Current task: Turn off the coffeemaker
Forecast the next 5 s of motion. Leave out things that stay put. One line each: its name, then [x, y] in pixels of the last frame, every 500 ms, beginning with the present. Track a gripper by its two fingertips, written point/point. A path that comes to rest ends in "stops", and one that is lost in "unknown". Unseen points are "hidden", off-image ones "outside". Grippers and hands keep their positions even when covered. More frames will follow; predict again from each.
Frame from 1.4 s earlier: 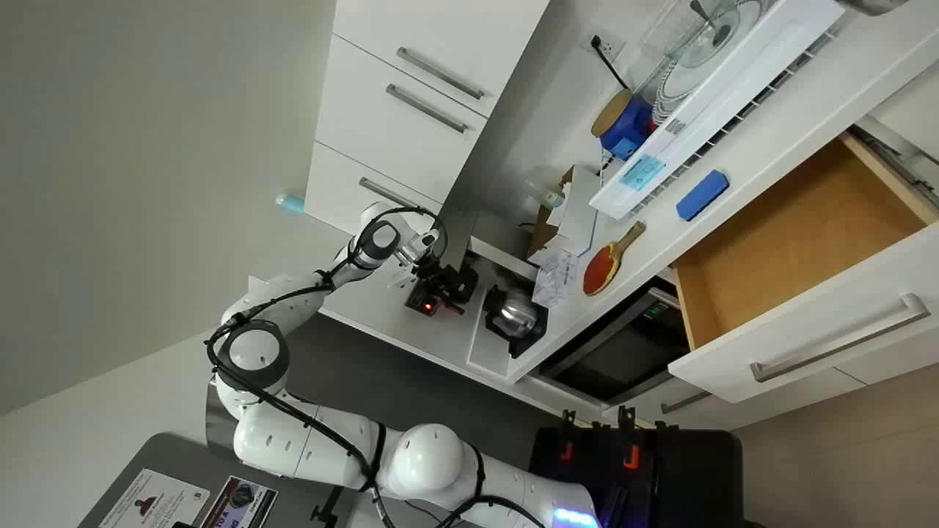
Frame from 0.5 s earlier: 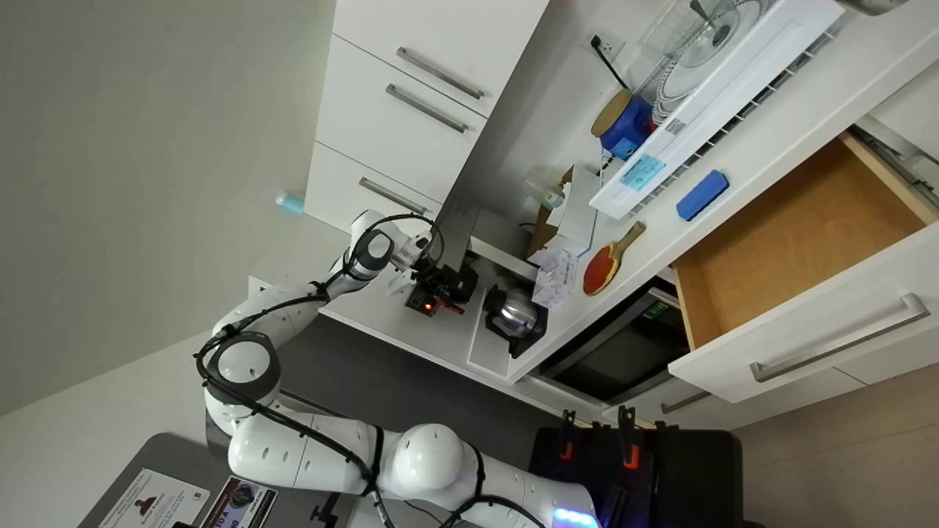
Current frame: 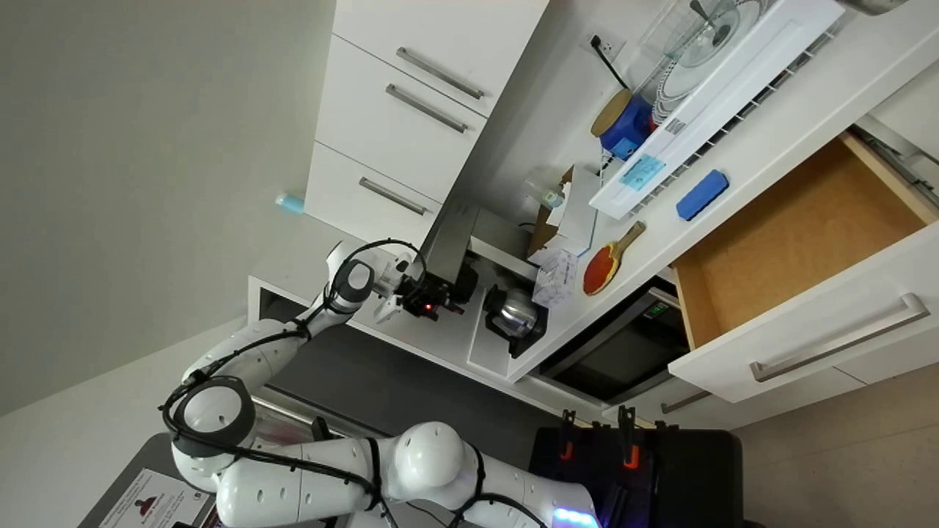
gripper: [454, 309]/[438, 318] [454, 309]/[438, 319] [454, 310]/[438, 319] [443, 320]/[429, 331] [428, 325]/[417, 333] [433, 318]/[427, 325] [431, 320]/[430, 320] [428, 318]/[428, 319] [423, 321]/[423, 321] [424, 316]/[424, 316] [430, 312]/[430, 312]

